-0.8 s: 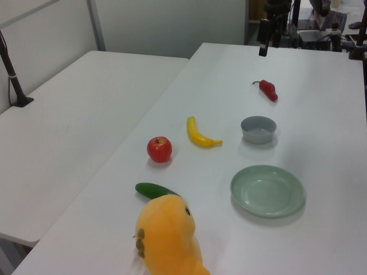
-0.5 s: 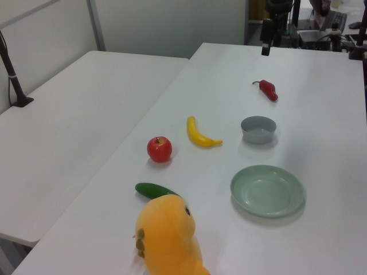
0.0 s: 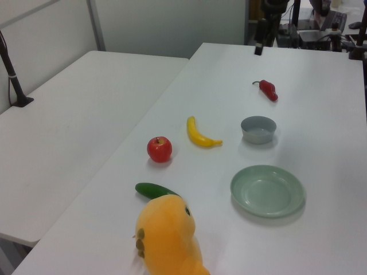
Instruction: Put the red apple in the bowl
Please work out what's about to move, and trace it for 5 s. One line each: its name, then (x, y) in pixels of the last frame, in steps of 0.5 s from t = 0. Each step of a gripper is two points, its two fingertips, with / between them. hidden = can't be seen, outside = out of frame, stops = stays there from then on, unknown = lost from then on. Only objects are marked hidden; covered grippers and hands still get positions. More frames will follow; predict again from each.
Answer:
red apple: (159, 150) (159, 150) (159, 150) (159, 150) (159, 150) (159, 149) (159, 148) (158, 148) (171, 125) (231, 104) (256, 103)
gripper: (267, 47)/(257, 55) (233, 68)/(225, 77) (196, 96)/(190, 110) (172, 113)/(167, 128) (167, 127)/(161, 142) (161, 128)/(157, 145) (160, 134)/(157, 150) (158, 137)/(156, 150) (169, 113)/(166, 127) (227, 94)/(226, 107) (252, 94)/(251, 106)

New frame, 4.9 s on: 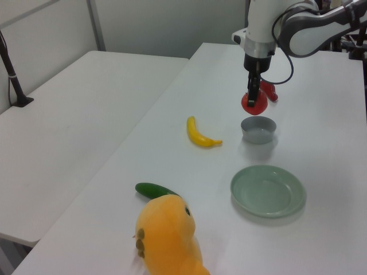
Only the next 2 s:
red apple: (255, 102) (263, 114) (260, 123) (258, 127) (257, 127)
gripper: (250, 92)/(249, 105) (259, 105)/(258, 117) (262, 100)/(261, 117) (267, 66)/(260, 78) (282, 38)/(275, 46)

